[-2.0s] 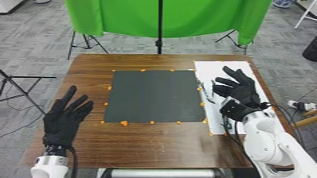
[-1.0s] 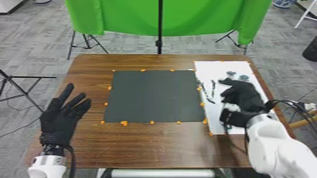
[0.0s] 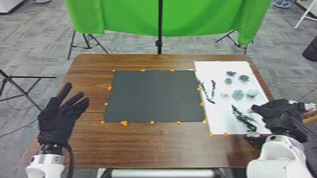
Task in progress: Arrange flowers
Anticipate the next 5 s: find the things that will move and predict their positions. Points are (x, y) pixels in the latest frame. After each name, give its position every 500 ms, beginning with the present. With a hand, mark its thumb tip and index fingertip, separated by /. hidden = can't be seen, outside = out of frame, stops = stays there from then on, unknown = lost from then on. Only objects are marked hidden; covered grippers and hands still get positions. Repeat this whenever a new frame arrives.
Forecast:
green leafy sprig: (244, 119) (244, 119) (243, 119) (242, 120) (215, 116) (165, 107) (130, 103) (125, 107) stops
left hand: (88, 100)/(82, 93) (89, 99)/(83, 93) (89, 99)/(83, 93) (88, 99)/(83, 93) (84, 97)/(78, 90) (83, 91)/(78, 84) (86, 83)/(80, 75) (87, 78)/(82, 70) (85, 77)/(80, 70) (85, 87)/(80, 80) (84, 91)/(78, 84)
right hand: (252, 107)/(261, 106) (243, 116)/(248, 114) (239, 119)/(244, 115) (237, 119)/(243, 115) (212, 112)/(217, 107) (161, 103)/(166, 97) (126, 98)/(129, 93) (119, 103)/(122, 97) (113, 105)/(115, 97) (120, 93)/(129, 87) (196, 84)/(208, 77)

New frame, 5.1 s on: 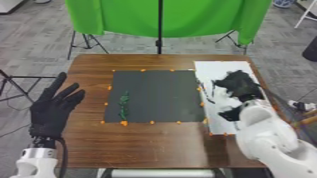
thin branched sprig with olive buds: hidden hidden (260, 119) (249, 112) (183, 104) (158, 101) (148, 104) (148, 109) stops
left hand: (83, 91)/(78, 85) (83, 92)/(78, 85) (84, 93)/(78, 86) (82, 93)/(76, 86) (82, 94)/(76, 87) (84, 92)/(78, 85) (86, 91)/(80, 84) (87, 90)/(81, 83) (88, 92)/(83, 86) (90, 95)/(85, 89) (92, 97)/(86, 90)
right hand: (215, 83)/(226, 75) (237, 101)/(246, 95) (259, 119)/(265, 115) (248, 111)/(254, 106) (182, 102)/(185, 97) (156, 100)/(158, 94) (144, 101)/(145, 95) (142, 105)/(144, 100) (159, 87)/(165, 78) (189, 88)/(196, 81) (202, 92)/(208, 87)

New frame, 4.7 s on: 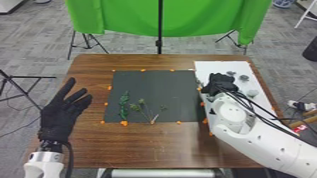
dark green forked sprig: (207, 91) (206, 91) (206, 91) (205, 90) (206, 90) (206, 91) (206, 91) (205, 90) (199, 91) (184, 107) (180, 109)
right hand: (202, 91)/(208, 86) (203, 92)/(207, 88) (201, 91)/(204, 86) (198, 87)/(201, 81) (200, 91)/(205, 85) (203, 95)/(209, 89) (201, 93)/(205, 88) (198, 90)/(202, 85) (193, 90)/(197, 85) (180, 105)/(183, 100) (179, 104)/(183, 97)

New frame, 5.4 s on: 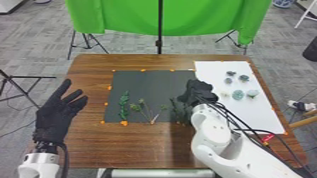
small cream flower: (225, 95) hidden hidden hidden hidden hidden hidden (112, 112) stops
left hand: (87, 98)/(81, 91) (87, 98)/(81, 91) (87, 98)/(81, 91) (86, 98)/(80, 91) (83, 93)/(77, 87) (82, 82)/(76, 74) (84, 74)/(78, 66) (83, 76)/(78, 68) (80, 87)/(75, 80) (81, 92)/(76, 85) (81, 97)/(76, 90)
right hand: (178, 99)/(187, 88) (203, 98)/(210, 89) (221, 96)/(226, 90) (211, 94)/(215, 88) (171, 93)/(172, 84) (116, 95)/(113, 84) (110, 100)/(106, 89) (108, 100)/(104, 90) (115, 100)/(116, 89) (183, 93)/(189, 83) (238, 89)/(245, 81)

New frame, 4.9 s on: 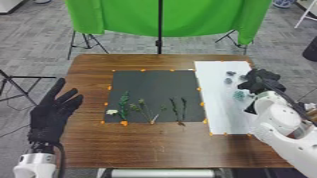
round light blue flower: (238, 95) hidden (235, 99) (194, 92) (143, 83) (122, 79) (118, 82) (116, 83) stops
left hand: (82, 96)/(76, 89) (80, 97)/(75, 90) (80, 97)/(74, 90) (85, 89)/(80, 82) (91, 79)/(86, 71) (95, 68)/(90, 60) (96, 66)/(91, 59) (95, 68)/(90, 61) (89, 75)/(84, 67) (82, 85)/(77, 78) (82, 90)/(76, 83)
right hand: (238, 87)/(246, 78) (235, 97)/(240, 90) (233, 100)/(237, 94) (192, 93)/(195, 86) (142, 83)/(143, 76) (119, 78)/(120, 71) (118, 84)/(120, 75) (116, 85)/(117, 74) (114, 81)/(115, 68) (132, 77)/(136, 68) (175, 83)/(180, 75)

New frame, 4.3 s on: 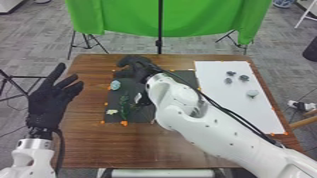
pale mint flower: (253, 93) hidden hidden hidden hidden (249, 97) (229, 94) (196, 88) (156, 81) hidden (133, 99)
left hand: (82, 84)/(77, 76) (82, 88)/(76, 81) (81, 93)/(75, 86) (81, 97)/(75, 91) (81, 98)/(75, 92) (80, 99)/(75, 92) (79, 100)/(74, 93) (78, 101)/(72, 95) (78, 101)/(73, 95) (81, 95)/(75, 89) (82, 93)/(77, 87)
right hand: (115, 75)/(118, 65) (158, 80)/(162, 72) (200, 86)/(206, 79) (243, 92)/(250, 87) (243, 91)/(250, 86) (243, 91)/(250, 85) (224, 89)/(230, 83) (192, 86)/(196, 79) (153, 82)/(156, 75) (130, 94)/(128, 85) (131, 100)/(129, 92)

